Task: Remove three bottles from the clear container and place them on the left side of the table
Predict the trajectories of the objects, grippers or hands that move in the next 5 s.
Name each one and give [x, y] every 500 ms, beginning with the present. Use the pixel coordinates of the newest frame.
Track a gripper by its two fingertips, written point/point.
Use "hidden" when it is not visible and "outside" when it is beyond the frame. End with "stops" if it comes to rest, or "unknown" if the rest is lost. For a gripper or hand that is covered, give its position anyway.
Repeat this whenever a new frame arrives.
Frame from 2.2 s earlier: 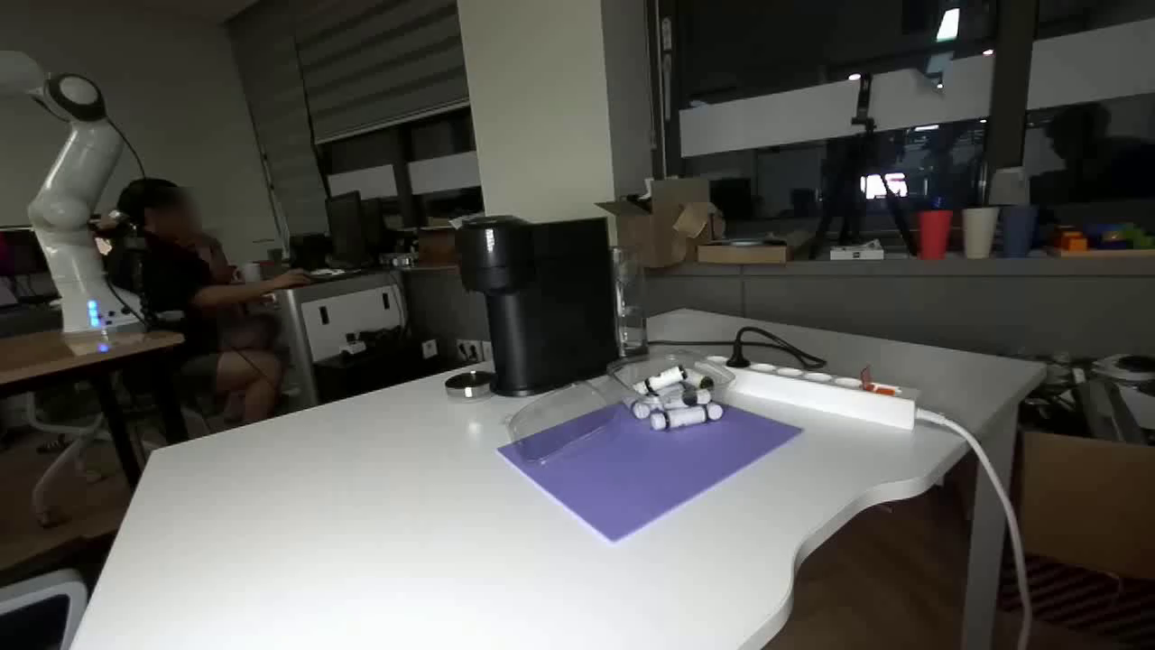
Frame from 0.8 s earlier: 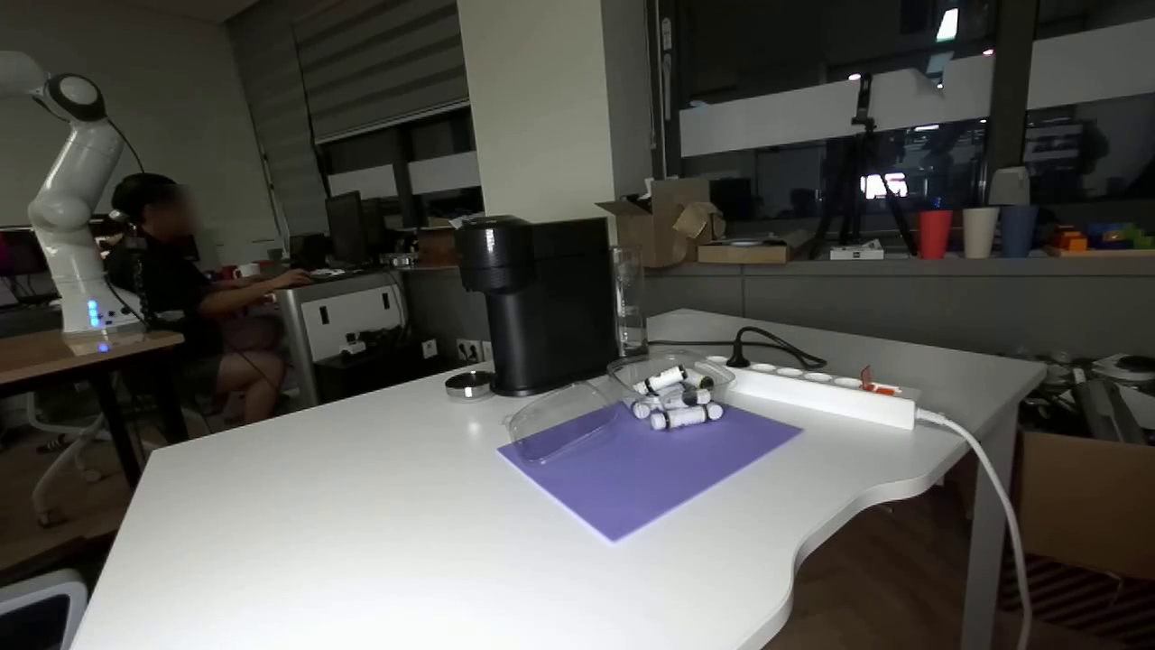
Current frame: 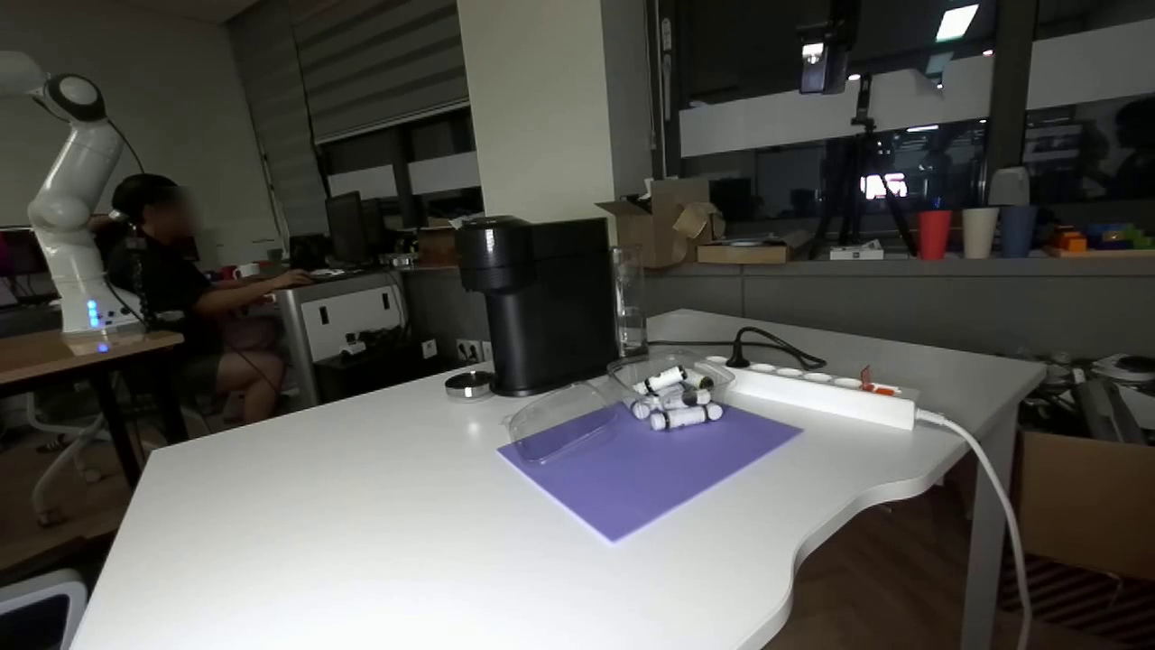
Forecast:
gripper: [828, 91]/[812, 92] [734, 139]/[746, 141] [706, 165]/[724, 168] [706, 164]/[725, 167] [702, 166]/[721, 170] [660, 192]/[676, 210] [642, 247]/[660, 273] [643, 298]/[658, 326] [651, 330]/[662, 358] [659, 350]/[670, 377] [671, 368]/[679, 389]

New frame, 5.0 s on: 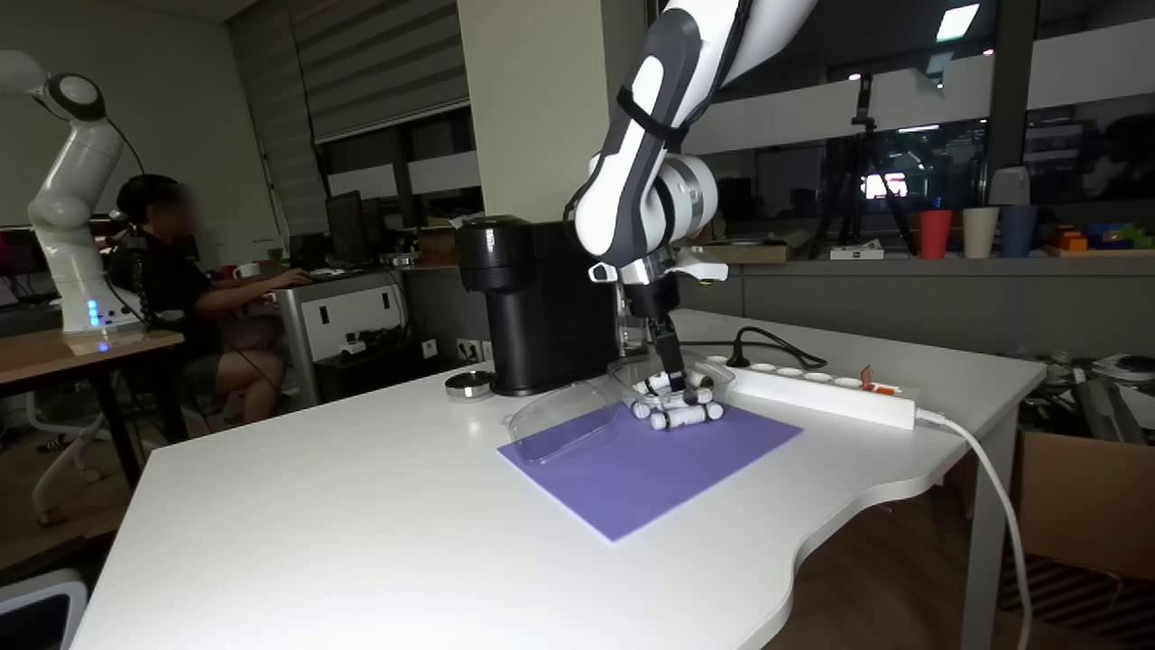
small white bottle with black cap: [666, 379] [669, 381] [616, 385] [559, 388] [508, 394] [504, 406] [499, 419] [488, 441] [465, 466] [445, 472] [431, 477]
gripper: [671, 368]/[679, 389] [672, 379]/[676, 387] [638, 342]/[640, 349] [578, 308]/[575, 311] [525, 399]/[514, 404] [530, 399]/[519, 404] [525, 406]/[513, 411] [510, 444]/[494, 448] [477, 469]/[458, 471] [479, 457]/[429, 462] [530, 359]/[474, 376]

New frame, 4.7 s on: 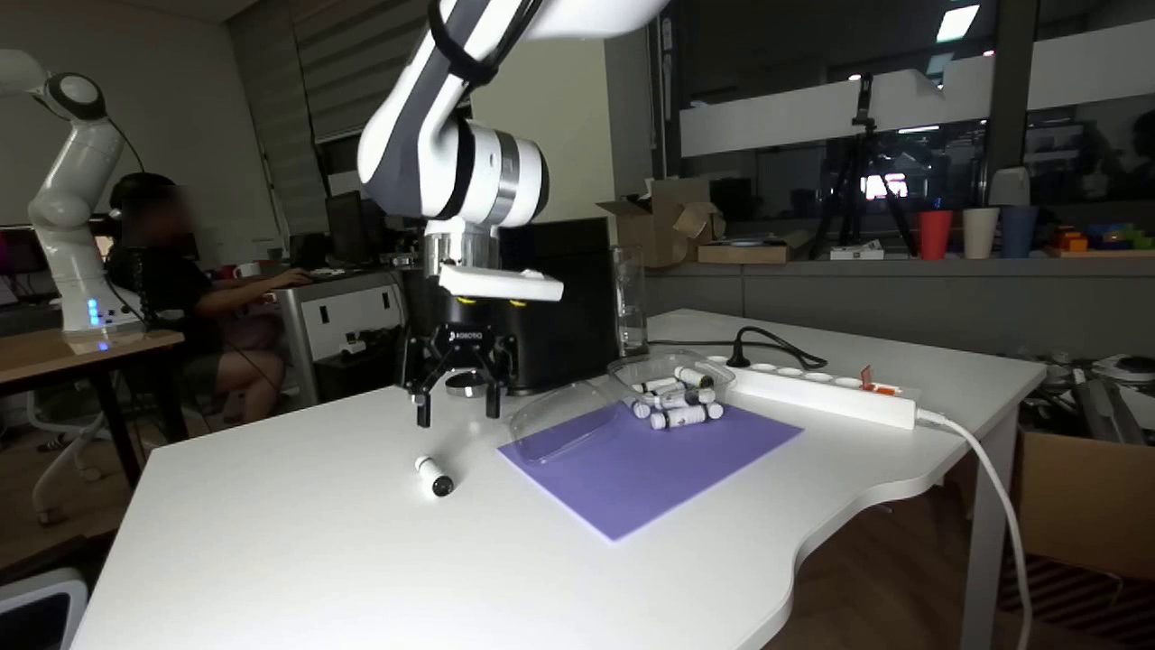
gripper: [491, 417]/[429, 426] [575, 327]/[530, 349] [656, 311]/[637, 338] [663, 339]/[637, 363] [669, 339]/[634, 362] [686, 348]/[648, 368] [699, 366]/[658, 386] [698, 386]/[671, 401] [687, 391]/[677, 396] stops

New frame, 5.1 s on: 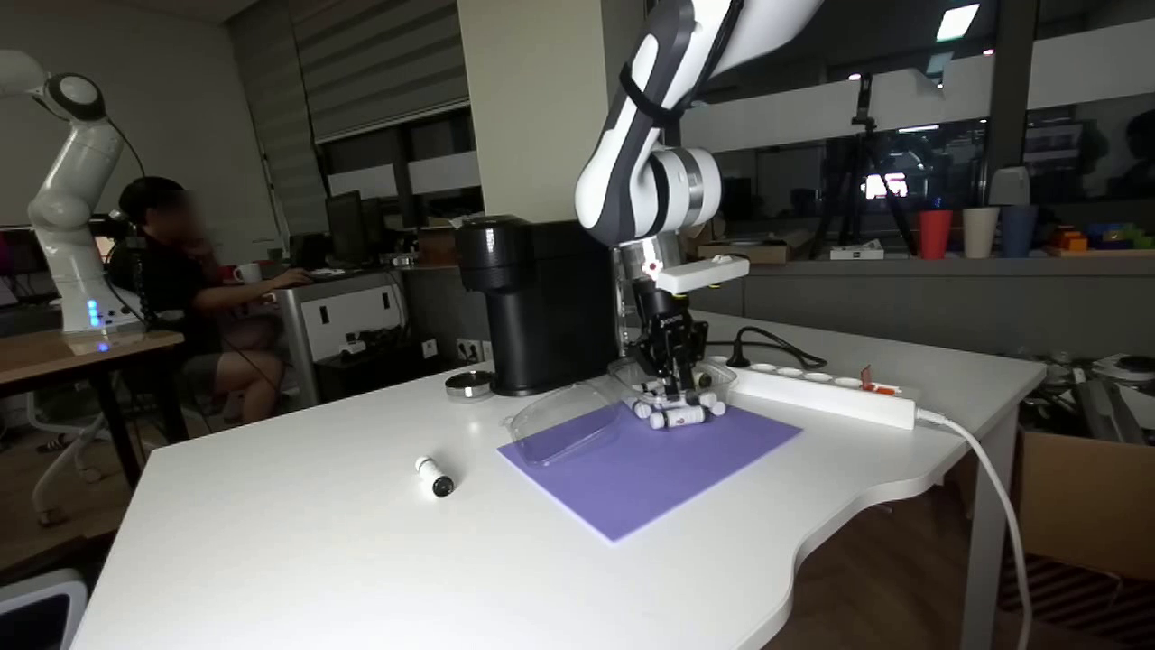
small white bottle with black cap: [677, 397] [617, 395] [557, 393] [507, 398] [498, 424] [496, 436] [487, 451] stops
gripper: [689, 393]/[674, 399] [662, 375]/[650, 380] [550, 329]/[538, 335] [522, 396]/[509, 404] [509, 419]/[494, 425] [512, 437]/[496, 442] [504, 443]/[473, 452] [532, 385]/[478, 400] [637, 323]/[602, 346] [678, 298]/[654, 322] [683, 315]/[654, 337]

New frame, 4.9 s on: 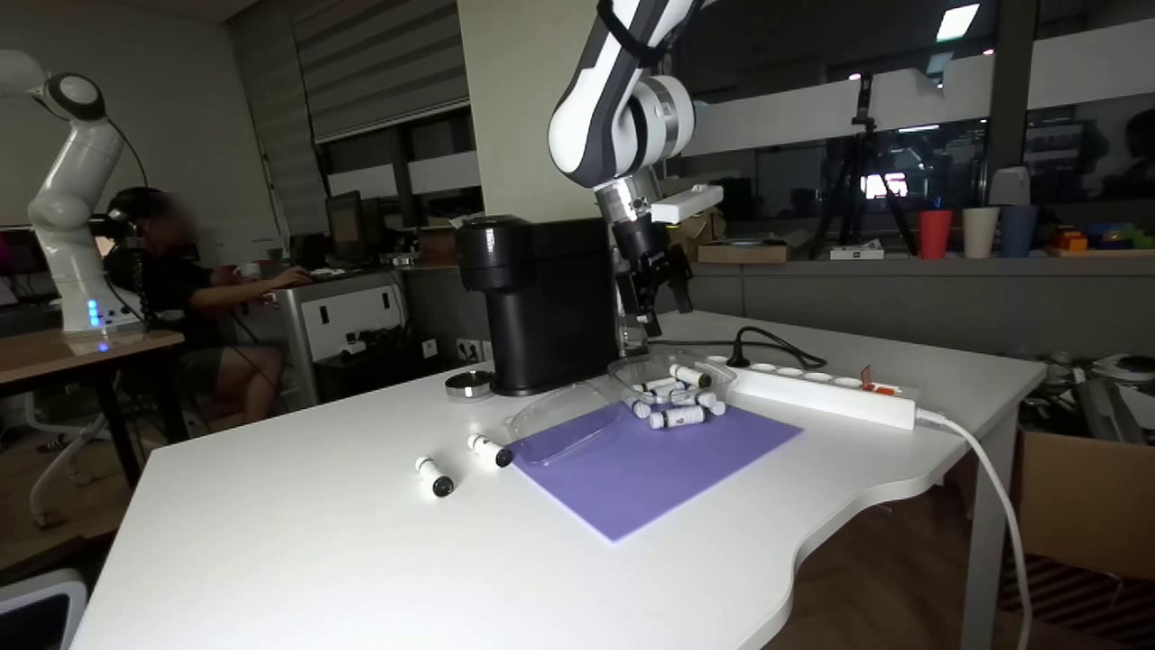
small white bottle with white cap: [675, 397] [675, 397] [675, 397] [675, 397] [675, 397] [675, 397] [673, 395] [666, 385] [658, 375] [630, 374] [561, 391]
gripper: [684, 313]/[657, 335] [675, 330]/[639, 346] [674, 332]/[638, 347] [685, 351]/[647, 365] [700, 372]/[658, 382] [704, 387]/[661, 394] [704, 394]/[661, 401] [695, 402]/[670, 407] [689, 402]/[676, 404] [643, 363]/[631, 366] [573, 394]/[560, 399]

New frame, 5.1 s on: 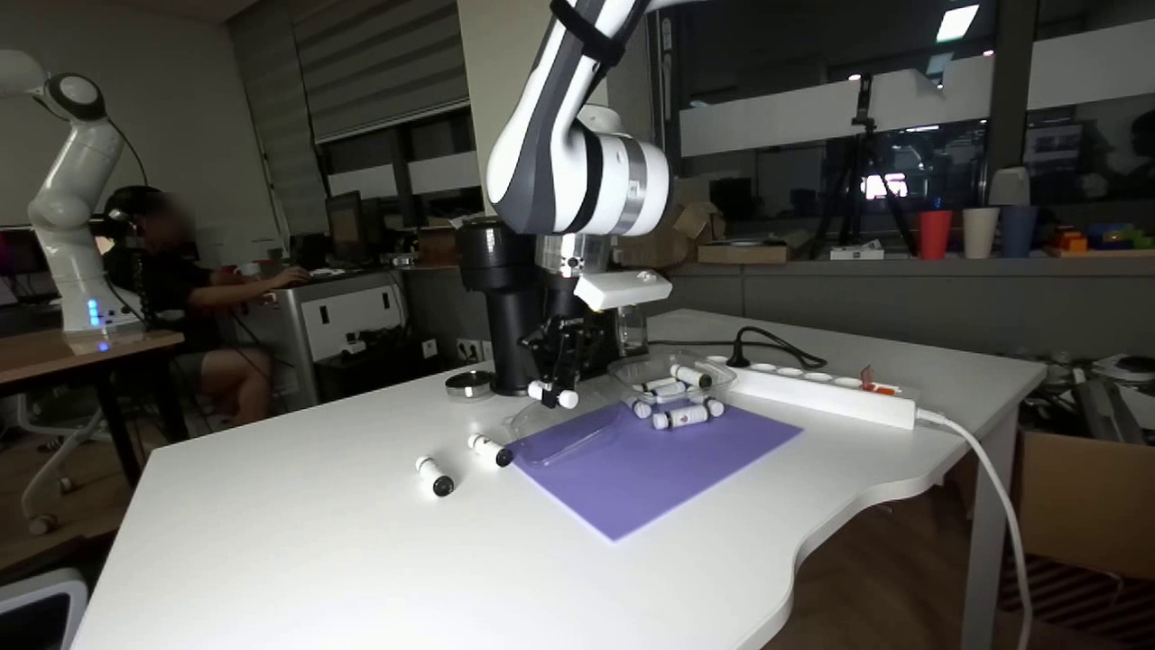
small white bottle with white cap: [552, 394] [538, 407] [543, 412] [542, 413] [528, 415] [503, 419] [486, 431] [469, 442] [463, 453] [462, 458] [457, 463]
gripper: [565, 399]/[552, 404] [551, 411]/[537, 418] [556, 417]/[542, 424] [556, 417]/[542, 424] [541, 420]/[527, 427] [510, 424]/[496, 431] [484, 441]/[468, 447] [479, 449]/[463, 455] [477, 459]/[460, 464] [475, 464]/[458, 469] [482, 456]/[446, 466]

